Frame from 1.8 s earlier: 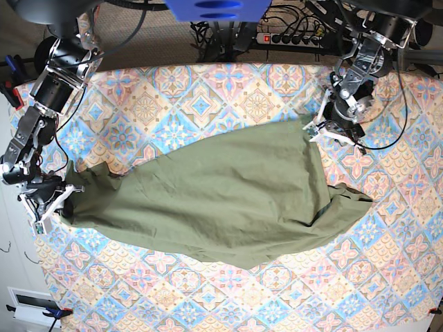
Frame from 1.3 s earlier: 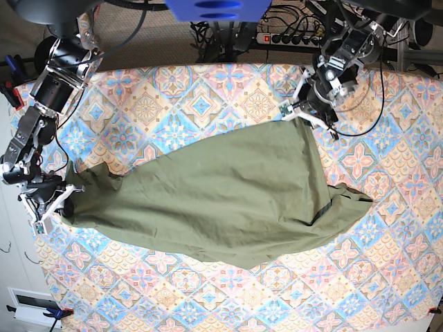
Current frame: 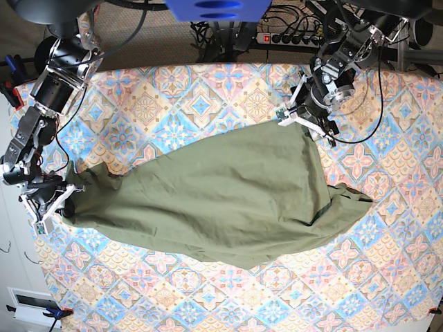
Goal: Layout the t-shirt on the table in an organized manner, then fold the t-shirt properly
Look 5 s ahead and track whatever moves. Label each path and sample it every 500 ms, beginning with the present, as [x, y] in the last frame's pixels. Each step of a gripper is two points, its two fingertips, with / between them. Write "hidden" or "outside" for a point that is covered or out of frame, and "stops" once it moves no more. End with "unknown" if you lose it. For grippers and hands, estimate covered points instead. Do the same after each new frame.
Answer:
robot's left gripper: [318, 134]/[309, 115] [305, 133]/[297, 112] [309, 132]/[302, 112] [308, 137]/[301, 119] [326, 111]/[312, 97] [319, 108]/[303, 106] [294, 100]/[281, 102] [295, 104]/[285, 109] [301, 116]/[292, 123] [294, 128]/[285, 134] [318, 112]/[311, 113]

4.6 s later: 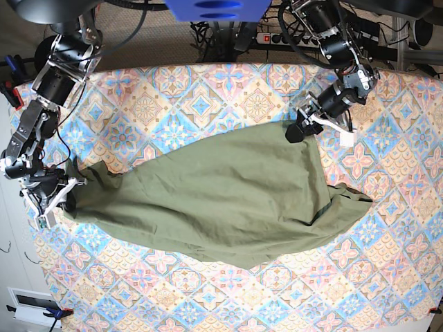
green t-shirt: [227, 198] [227, 198] [227, 198] [227, 198] [227, 198] [227, 198] [227, 198] [226, 199] [223, 210] [228, 212] [232, 243]
robot's left gripper: [294, 129]/[286, 134] [325, 112]/[318, 113] [300, 117]/[285, 120] [283, 112]/[283, 112] [327, 134]/[325, 134] [314, 109]/[299, 112] [296, 114]/[283, 119] [286, 126]/[286, 126] [341, 156]/[341, 156] [360, 167]/[360, 167] [393, 250]/[393, 250]
robot's right gripper: [73, 199]/[72, 199] [73, 198]/[71, 198] [76, 198]/[74, 198] [76, 198]/[75, 198] [77, 198]/[76, 198] [77, 198]/[76, 198] [77, 198]/[75, 198] [78, 199]/[76, 199] [67, 212]/[66, 212] [69, 227]/[67, 227] [38, 254]/[37, 254]

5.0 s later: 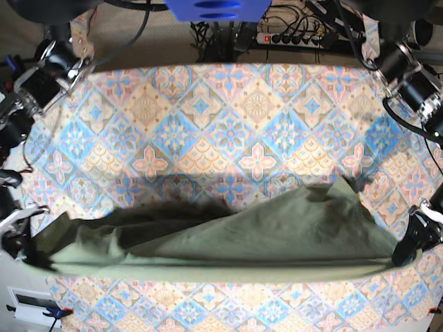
green t-shirt: [232, 243] [215, 265] [203, 302] [206, 299] [213, 285] [203, 300] [196, 310] [184, 261] [151, 179] [152, 175] [152, 175]
robot's left gripper: [393, 250]/[393, 250] [377, 331]/[377, 331] outside outside outside outside outside [426, 255]/[425, 255] [412, 171]/[412, 171] [313, 143]/[307, 143] [286, 129]/[276, 128]
robot's right gripper: [38, 254]/[37, 254] [27, 312]/[26, 312] outside [26, 316]/[25, 316] outside outside outside [23, 255]/[22, 255] [45, 178]/[44, 178] [51, 173]/[50, 173] [41, 174]/[40, 175]

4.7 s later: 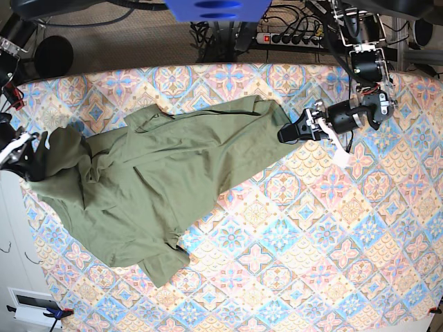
green t-shirt: [152, 175] [152, 175] [152, 175] [152, 175] [158, 177] [185, 186] [205, 194] stops
robot's left gripper: [290, 133]/[280, 133] [293, 126]/[282, 126] [285, 119]/[274, 120] [298, 123]/[289, 126] [275, 131]/[270, 133] [333, 183]/[332, 183] [373, 222]/[373, 222] [382, 210]/[375, 224] [308, 153]/[297, 152] [264, 135]/[249, 129] [257, 138]/[237, 124]
robot's right gripper: [45, 174]/[44, 174] [41, 174]/[40, 174] [41, 171]/[40, 171] [41, 171]/[40, 171] [40, 175]/[39, 176] [40, 178]/[39, 178] [76, 170]/[75, 170] [66, 164]/[65, 164] [67, 164]/[66, 164] stops

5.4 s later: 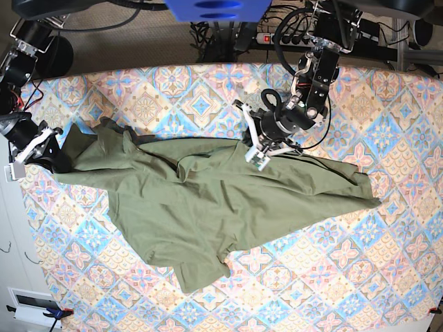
green t-shirt: [201, 194] [201, 194] [201, 194] [201, 194] [201, 194] [205, 180] [215, 162] [208, 154] [198, 149] [190, 147] [190, 147]
robot's left gripper: [253, 139]/[252, 138] [264, 141]/[262, 140] [262, 134]/[251, 124] [255, 139]/[252, 136] [302, 172]/[301, 172] [349, 103]/[349, 103] [334, 63]/[333, 63] [367, 57]/[367, 57] [384, 80]/[383, 80] [315, 56]/[305, 55] [294, 56]/[285, 56]
robot's right gripper: [70, 164]/[70, 164] [71, 164]/[70, 164] [70, 164]/[69, 164] [70, 164]/[69, 164] [70, 165]/[69, 166] [55, 147]/[54, 147] [59, 124]/[58, 124] [49, 121]/[48, 121] [48, 95]/[47, 96] [43, 110]/[42, 111] [44, 108]/[43, 109]

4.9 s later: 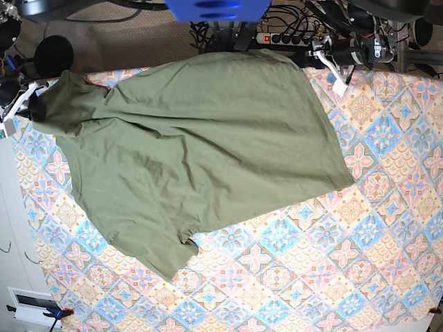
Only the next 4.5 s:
green t-shirt: [190, 147] [190, 147] [190, 147] [189, 147] [201, 153] [226, 162] [228, 159] [223, 156] stops
robot's left gripper: [303, 58]/[294, 57] [282, 55]/[271, 50] [305, 66]/[294, 64] [285, 76]/[276, 75] [316, 93]/[316, 93] [374, 127]/[373, 128] [367, 122]/[361, 123] [358, 96]/[346, 92] [322, 61]/[309, 58] [319, 44]/[303, 42]
robot's right gripper: [44, 108]/[43, 109] [44, 108]/[43, 109] [44, 109]/[43, 109] [44, 109]/[43, 109] [43, 114]/[42, 115] [74, 122]/[73, 122] [73, 119]/[72, 120] [62, 120]/[61, 120] [67, 118]/[66, 119] [67, 118]/[66, 118]

